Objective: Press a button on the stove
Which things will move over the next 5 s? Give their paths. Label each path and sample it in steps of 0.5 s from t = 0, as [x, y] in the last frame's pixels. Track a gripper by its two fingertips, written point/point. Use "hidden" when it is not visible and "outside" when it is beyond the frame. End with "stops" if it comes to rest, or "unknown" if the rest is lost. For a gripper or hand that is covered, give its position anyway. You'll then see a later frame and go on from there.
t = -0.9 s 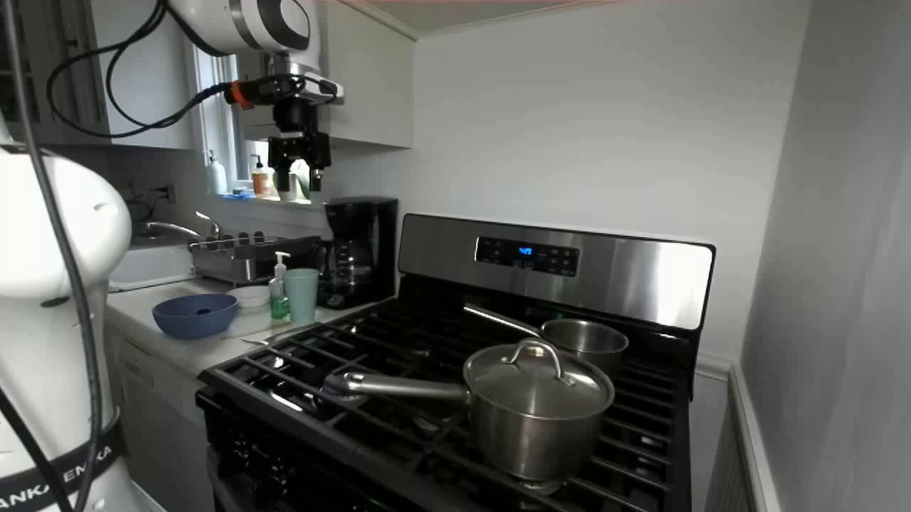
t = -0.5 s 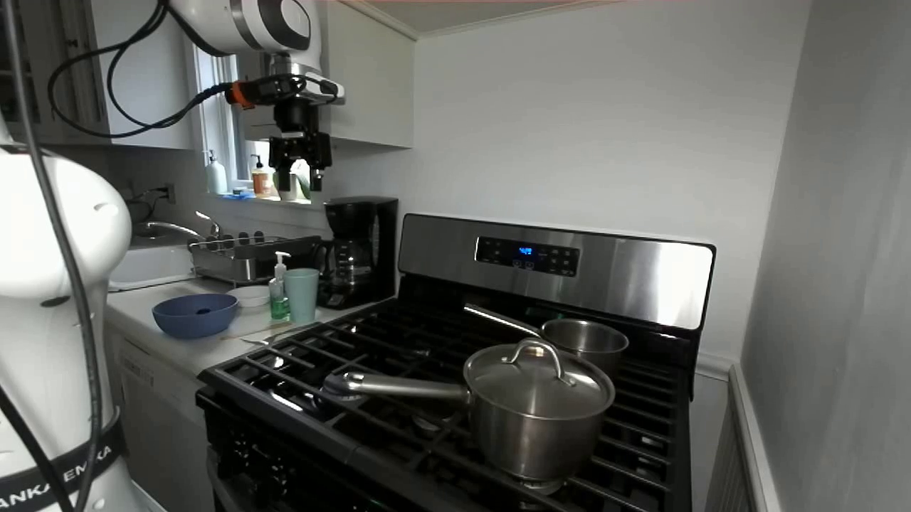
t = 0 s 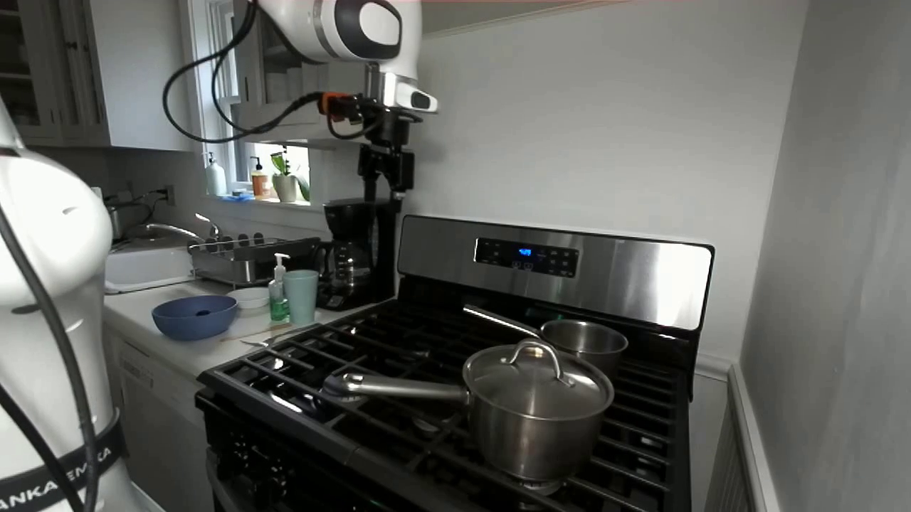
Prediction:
gripper: [393, 209]/[369, 200] [467, 244]/[444, 224] [477, 258]/[460, 233] [485, 255]/[469, 229] [509, 250]/[499, 234] [521, 251]/[520, 250] [532, 251]/[532, 250] stops

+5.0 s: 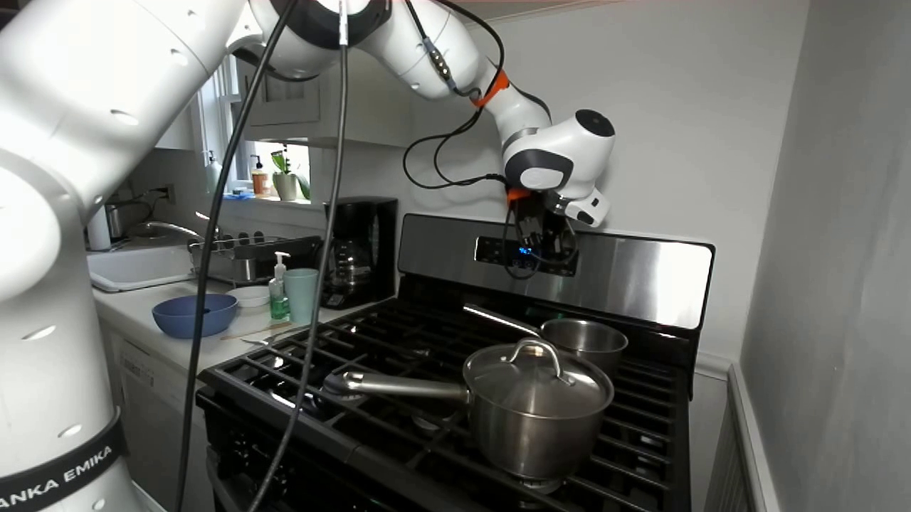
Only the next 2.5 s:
gripper: [537, 256]/[537, 256] [537, 256]/[537, 256] [537, 256]/[537, 255] [527, 252]/[526, 251] [499, 232]/[498, 231] [457, 198]/[450, 196]

